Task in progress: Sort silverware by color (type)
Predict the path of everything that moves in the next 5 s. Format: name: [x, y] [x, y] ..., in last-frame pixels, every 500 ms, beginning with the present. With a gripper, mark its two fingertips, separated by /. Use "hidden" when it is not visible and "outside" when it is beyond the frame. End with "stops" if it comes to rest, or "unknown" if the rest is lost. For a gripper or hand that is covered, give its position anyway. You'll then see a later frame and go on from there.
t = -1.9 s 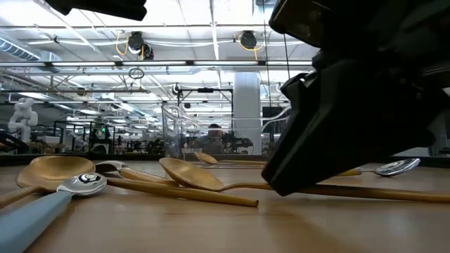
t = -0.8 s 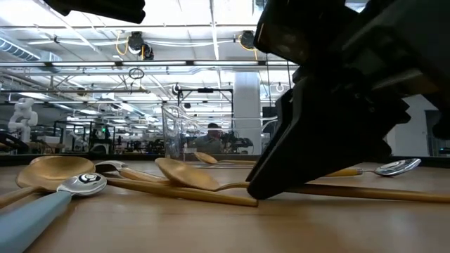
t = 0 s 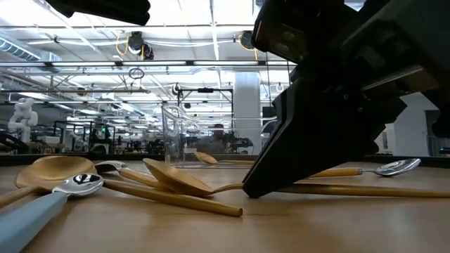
slender gold spoon: [288, 187] [290, 89] [275, 38] [252, 47] [232, 64] [224, 94] [227, 121] [231, 135] [230, 162] stops
robot's left gripper: [150, 17]/[149, 8] [149, 18]/[149, 9] [148, 25]/[147, 17] [162, 48]/[162, 45] [163, 51]/[162, 50] [163, 51]/[162, 50] [163, 52]/[162, 50] [166, 54]/[166, 52] [165, 56]/[165, 54] [157, 65]/[153, 62] [177, 70]/[178, 66]
robot's right gripper: [249, 199]/[249, 199] [250, 93]/[250, 93] [247, 26]/[247, 26] [232, 54]/[232, 54] [212, 50]/[212, 50] [204, 96]/[204, 96] [211, 124]/[211, 124] [214, 129]/[215, 128] [215, 98]/[216, 98] [264, 38]/[258, 44] [350, 21]/[331, 34]

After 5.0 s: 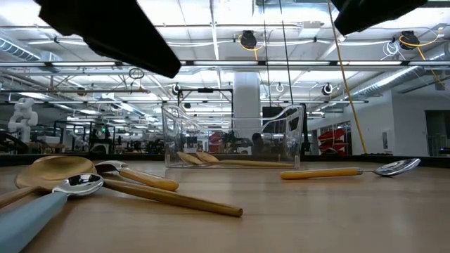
silver spoon with yellow handle: [353, 171] [353, 171] [353, 171] [353, 171] [355, 170] [355, 170] [354, 170] [354, 170] [354, 171] [355, 168] [356, 161]
robot's left gripper: [177, 70]/[178, 66] [253, 67]/[262, 61] [306, 135]/[319, 141] [303, 151]/[323, 161] [310, 174]/[320, 180] [307, 175]/[307, 175] [310, 171]/[311, 171] [333, 134]/[347, 139] [334, 165]/[346, 170] [338, 177]/[341, 179] [342, 170]/[345, 172]
robot's right gripper: [350, 21]/[331, 34] outside outside outside outside outside outside outside outside outside outside

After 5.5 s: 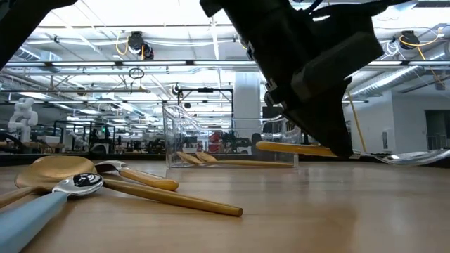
silver spoon with yellow handle: [357, 153] [347, 126] [337, 98] [308, 45] [287, 61] [292, 144] [305, 162] [308, 166] [308, 166] [308, 166] [313, 158]
robot's left gripper: [337, 145]/[340, 146] [322, 150]/[325, 151] [321, 108]/[324, 108] [293, 45]/[296, 45] outside outside outside [212, 45]/[212, 46] [196, 78]/[196, 80] [211, 78]/[211, 80] [212, 83]/[212, 85]
robot's right gripper: outside outside outside outside outside outside outside/[372, 3] [327, 124]/[322, 120] [317, 148]/[316, 144] [320, 153]/[319, 149] [337, 167]/[336, 163]

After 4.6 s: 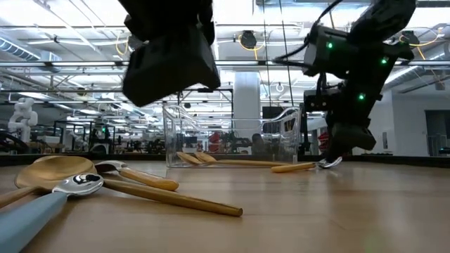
silver spoon with yellow handle: [308, 166] [314, 156] [339, 165] [355, 176] [359, 177] [362, 127] [357, 51] hidden hidden hidden hidden
robot's left gripper: [214, 80]/[214, 82] [212, 83]/[212, 85] [215, 77]/[215, 79] [223, 58]/[223, 60] [223, 57]/[223, 59] [221, 55]/[221, 56] outside outside outside outside outside
robot's right gripper: [323, 156]/[323, 152] [344, 169]/[342, 165] [375, 161]/[368, 158] [370, 148]/[345, 144] [382, 195]/[361, 187] [358, 157]/[355, 157] outside outside outside outside outside

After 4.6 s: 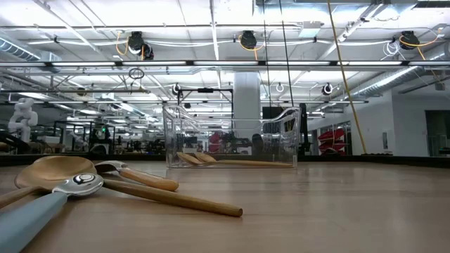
robot's left gripper: outside outside outside outside outside [161, 17]/[169, 38] outside outside outside outside outside
robot's right gripper: outside outside outside outside outside [236, 12]/[236, 17] [169, 19]/[173, 25] [149, 79]/[154, 81] [156, 165]/[166, 162] [158, 191]/[175, 183] [169, 217]/[180, 210]

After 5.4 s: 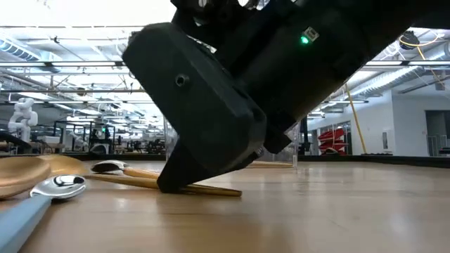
slender gold spoon: [134, 181] [135, 178] [134, 178] [134, 178] [133, 177] [128, 173] [131, 99] [183, 51] [218, 34] [225, 75] [236, 119]
silver spoon with yellow handle: [139, 174] [144, 172] [144, 172] [144, 172] [145, 172] [148, 172] stops
robot's right gripper: [177, 192]/[178, 191] [165, 127]/[166, 127] [126, 113]/[131, 114] [113, 163]/[125, 160] [114, 188]/[126, 183] [113, 186]/[114, 185] [109, 102]/[111, 103] [169, 53]/[170, 54] [213, 36]/[214, 36] [209, 74]/[209, 74] [228, 119]/[228, 119]

